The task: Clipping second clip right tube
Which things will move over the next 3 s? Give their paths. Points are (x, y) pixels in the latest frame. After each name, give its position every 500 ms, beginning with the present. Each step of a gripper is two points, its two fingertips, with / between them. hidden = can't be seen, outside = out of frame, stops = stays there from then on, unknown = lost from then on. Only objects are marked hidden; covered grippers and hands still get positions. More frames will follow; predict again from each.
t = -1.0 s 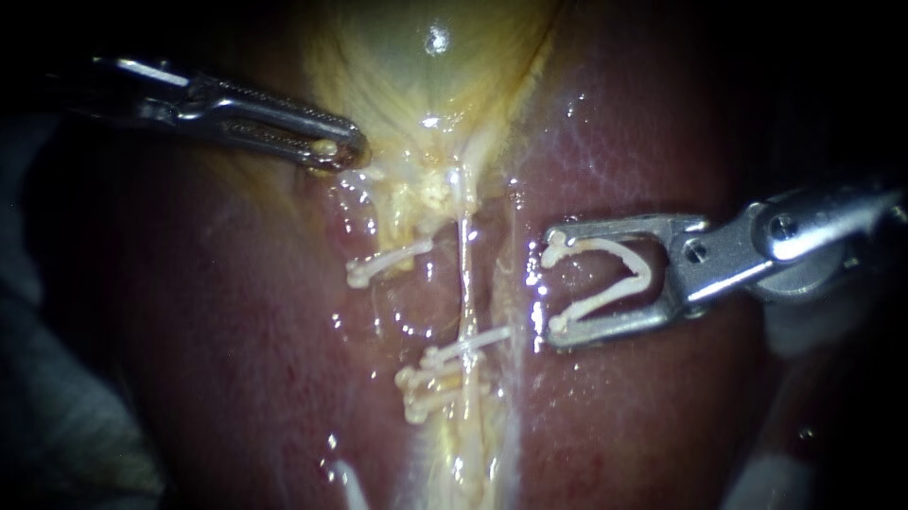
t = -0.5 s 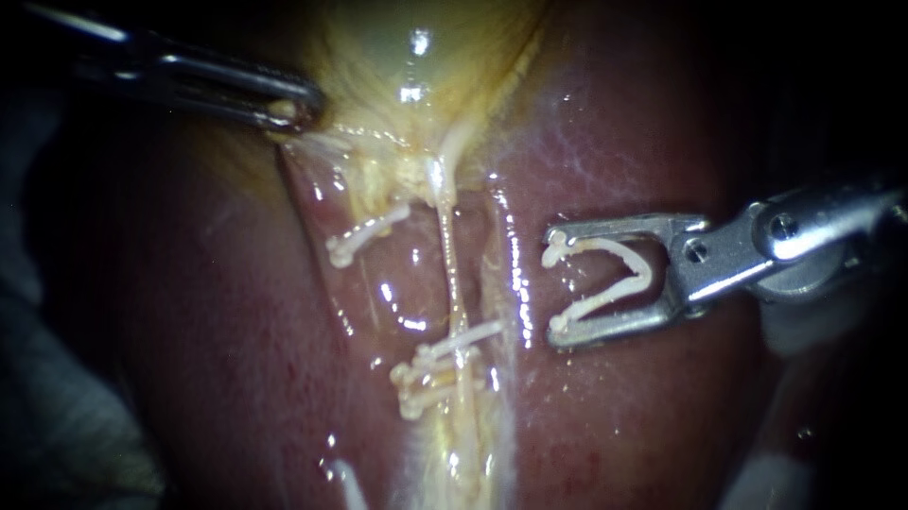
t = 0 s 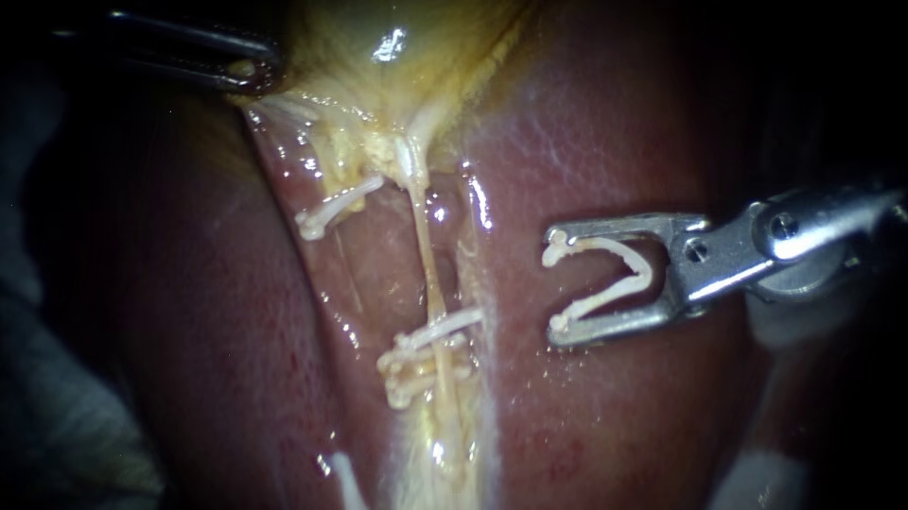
white surgical clip: (597, 282) (555, 300) (518, 293) (492, 291) (458, 303) (437, 332) (436, 341)
left gripper: (279, 62)/(270, 88) (288, 67)/(277, 93) (292, 71)/(280, 98) stops
right gripper: (548, 234)/(550, 340) (502, 262)/(506, 360) (471, 259)/(472, 350) (448, 257)/(446, 341) (417, 271)/(415, 351) (390, 306)/(397, 387) (384, 316)/(394, 396)

